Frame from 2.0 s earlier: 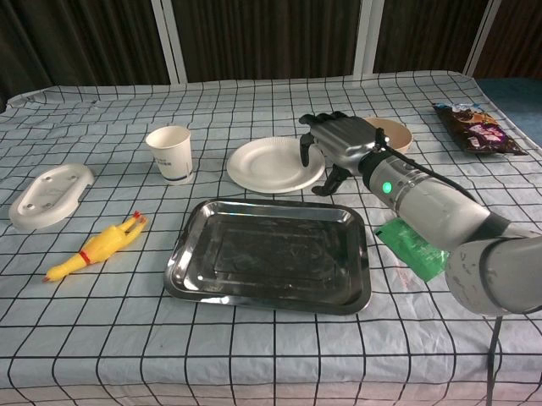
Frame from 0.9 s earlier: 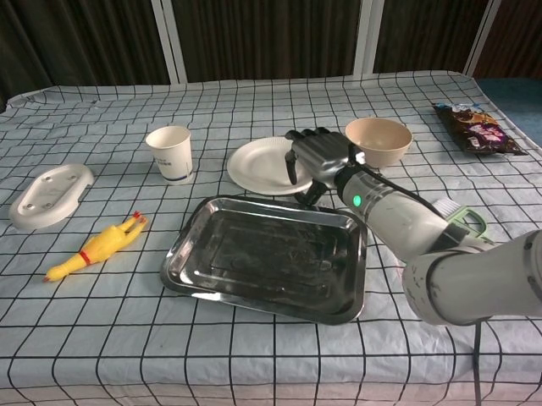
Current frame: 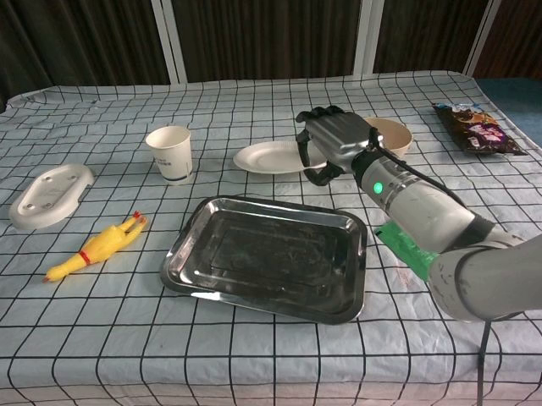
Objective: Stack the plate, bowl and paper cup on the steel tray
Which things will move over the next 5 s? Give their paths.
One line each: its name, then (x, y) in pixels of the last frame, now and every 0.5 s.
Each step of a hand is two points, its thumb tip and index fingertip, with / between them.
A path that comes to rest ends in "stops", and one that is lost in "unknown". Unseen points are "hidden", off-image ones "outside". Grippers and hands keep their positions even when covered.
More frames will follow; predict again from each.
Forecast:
white paper plate: (283, 157) (264, 165) (242, 233) (250, 251) (257, 247) (271, 245) stops
beige bowl: (378, 142) (378, 142) (378, 142) (378, 142) (378, 142) (378, 142) (378, 142) (378, 142) (370, 135) (336, 134) (267, 189)
right robot hand: (307, 171)/(306, 164) (282, 151)/(280, 143) (275, 237)/(273, 230) (295, 269)/(276, 247) (320, 259)/(269, 207) (364, 217)/(307, 158) (382, 171)/(343, 116) (397, 165)/(382, 141) (384, 158)/(379, 141) (350, 158)/(346, 141) (294, 219)/(287, 203)

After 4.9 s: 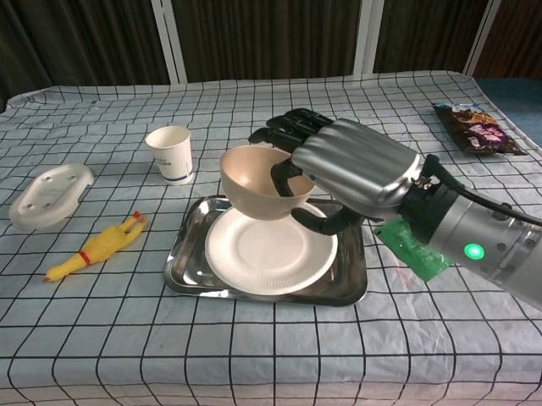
beige bowl: (268, 182) (263, 217) (268, 219) stops
white paper cup: (172, 155) (172, 155) (172, 155) (172, 155) (172, 155) (172, 155) (172, 155) (172, 155) (176, 148) (188, 131) (205, 140)
right robot hand: (294, 212)/(288, 195) (293, 246)/(285, 232) (303, 240)/(271, 209) (360, 221)/(308, 152) outside outside outside outside outside outside outside
left robot hand: outside outside outside outside (16, 173)/(41, 89) (75, 161)/(96, 98) (133, 159)/(149, 118) (160, 166)/(169, 138) (167, 159)/(169, 137) (174, 140)/(175, 119) (187, 149)/(188, 125)

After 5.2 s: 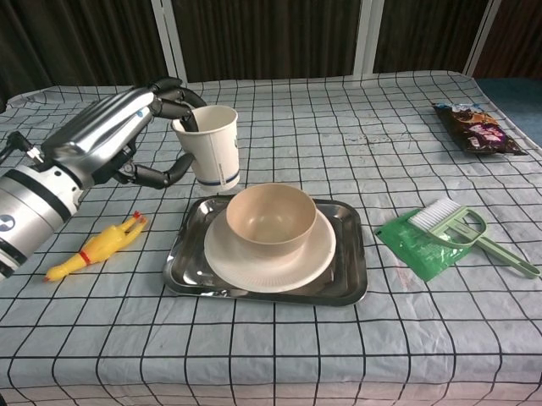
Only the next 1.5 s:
white paper cup: (210, 148) (239, 182) (256, 202) (273, 211)
left robot hand: (191, 156)/(193, 131) (220, 191)/(223, 167) (228, 211)/(235, 178) (225, 219)/(240, 168)

